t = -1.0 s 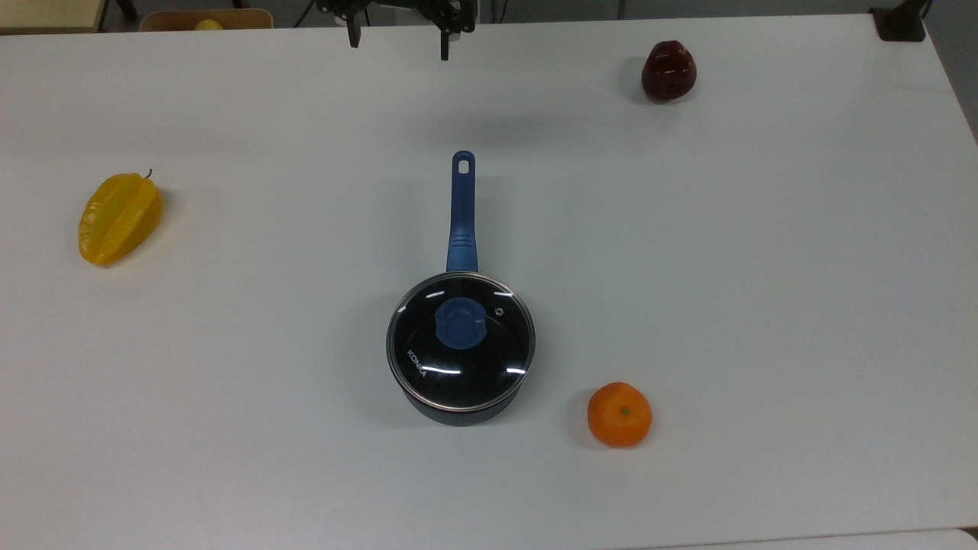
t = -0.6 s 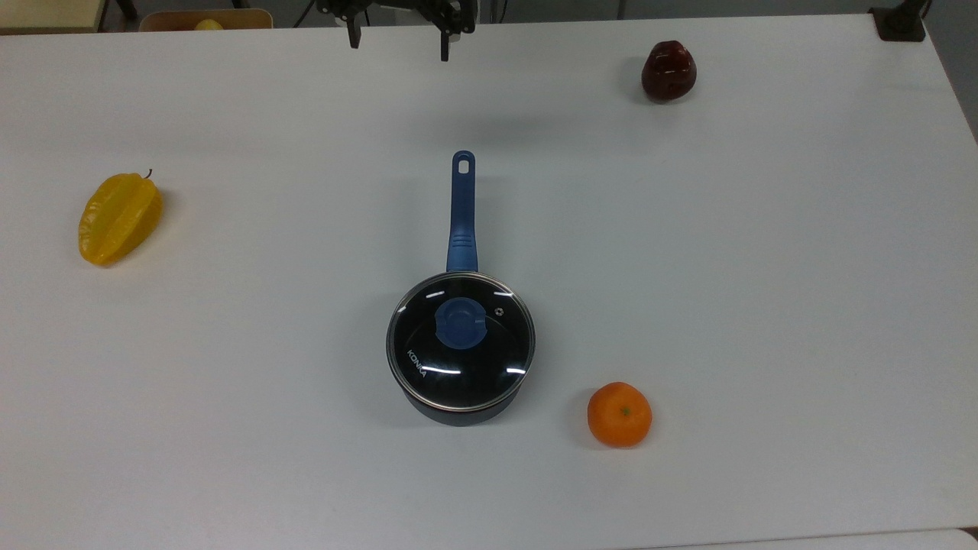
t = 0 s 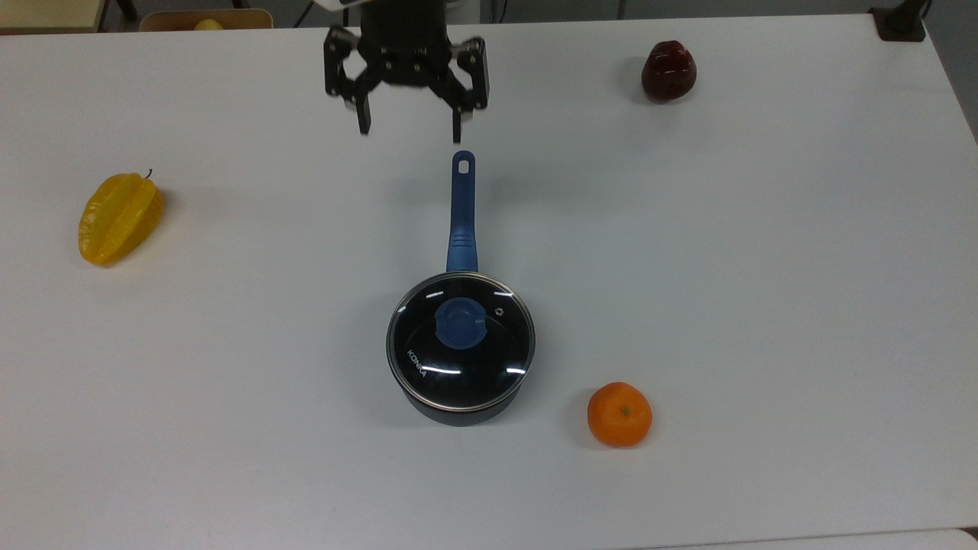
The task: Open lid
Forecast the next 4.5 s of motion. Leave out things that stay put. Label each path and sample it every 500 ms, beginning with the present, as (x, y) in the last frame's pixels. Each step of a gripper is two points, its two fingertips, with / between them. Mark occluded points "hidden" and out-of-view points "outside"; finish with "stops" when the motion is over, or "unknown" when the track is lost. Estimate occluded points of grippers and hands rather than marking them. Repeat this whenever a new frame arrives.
glass lid with blue knob: (460, 341) (460, 341) (460, 341) (460, 341) (460, 341) (457, 337) (392, 288) (329, 225) (352, 224) (353, 228)
gripper: (369, 131)/(452, 139) (398, 255)/(482, 257) (405, 309)/(483, 308) (419, 320)/(488, 318) (434, 325)/(484, 323) (433, 322)/(484, 321) (368, 270)/(420, 274) (302, 205)/(345, 214) (328, 207)/(369, 215) (330, 197)/(380, 207)

